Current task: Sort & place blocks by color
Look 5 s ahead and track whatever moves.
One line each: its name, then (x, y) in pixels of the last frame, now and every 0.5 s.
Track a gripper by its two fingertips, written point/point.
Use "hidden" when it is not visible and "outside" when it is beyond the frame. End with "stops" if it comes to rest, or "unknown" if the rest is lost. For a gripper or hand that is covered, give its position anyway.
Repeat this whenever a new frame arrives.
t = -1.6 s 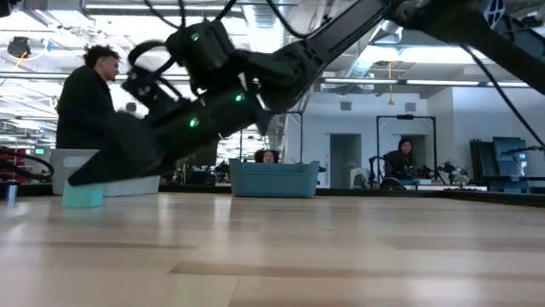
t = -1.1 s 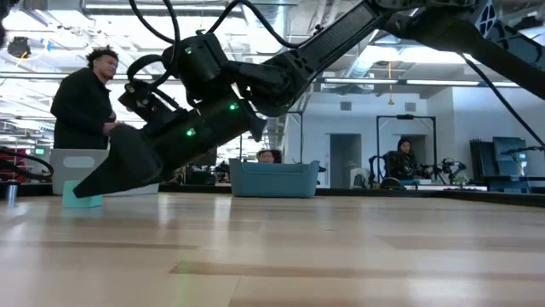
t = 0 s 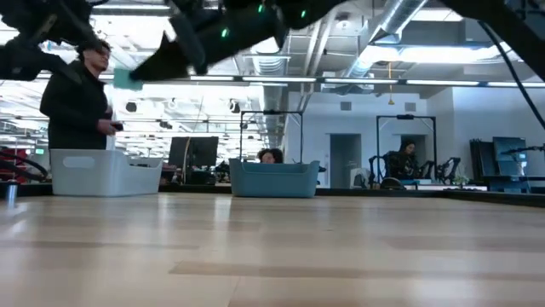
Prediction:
teal block: (128, 79) (130, 57) (133, 34) (135, 12) (127, 26) (12, 94) hidden hidden hidden hidden hidden
robot's left gripper: (82, 84)/(102, 59) (121, 45)/(134, 1) (127, 49)/(141, 10) (143, 29)/(149, 6) (135, 35)/(139, 22) (14, 104)/(19, 94) outside outside outside outside (188, 42)/(185, 24)
robot's right gripper: (133, 79)/(139, 81) (144, 30)/(151, 34) (142, 19)/(150, 22) (141, 12)/(149, 15) (142, 21)/(151, 28) (209, 87)/(216, 97) (211, 76)/(217, 85) (210, 66)/(214, 77) (235, 34)/(237, 45) (264, 8)/(265, 16) outside

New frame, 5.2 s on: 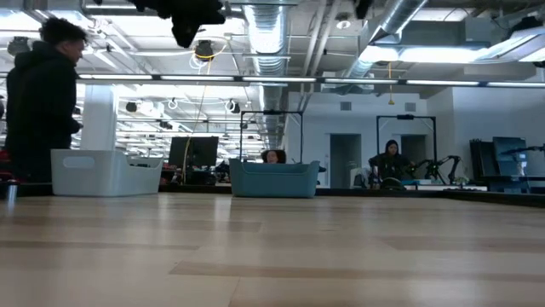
robot's left gripper: (222, 19)/(220, 7) (204, 58)/(204, 57) (194, 51)/(194, 51) (185, 45)/(185, 45) (178, 27)/(178, 27) (168, 29)/(168, 29) (156, 35)/(156, 35) (147, 46)/(147, 46) (135, 66)/(135, 66) (137, 78)/(137, 78) (137, 79)/(137, 79)
robot's right gripper: outside (388, 1)/(387, 5) outside outside outside (444, 31)/(443, 32) (445, 28)/(444, 29) (445, 32)/(444, 33) (446, 47)/(445, 48) (461, 75)/(459, 76) (462, 8)/(459, 9)

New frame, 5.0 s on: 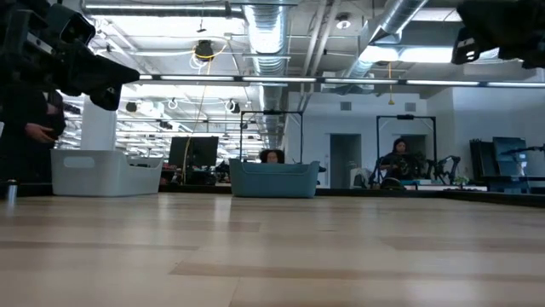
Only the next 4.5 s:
robot's left gripper: (137, 79)/(137, 79) (137, 79)/(137, 79) (135, 65)/(135, 65) stops
robot's right gripper: (462, 8)/(459, 9) (460, 36)/(455, 38) (451, 58)/(447, 60) (444, 71)/(441, 72) stops

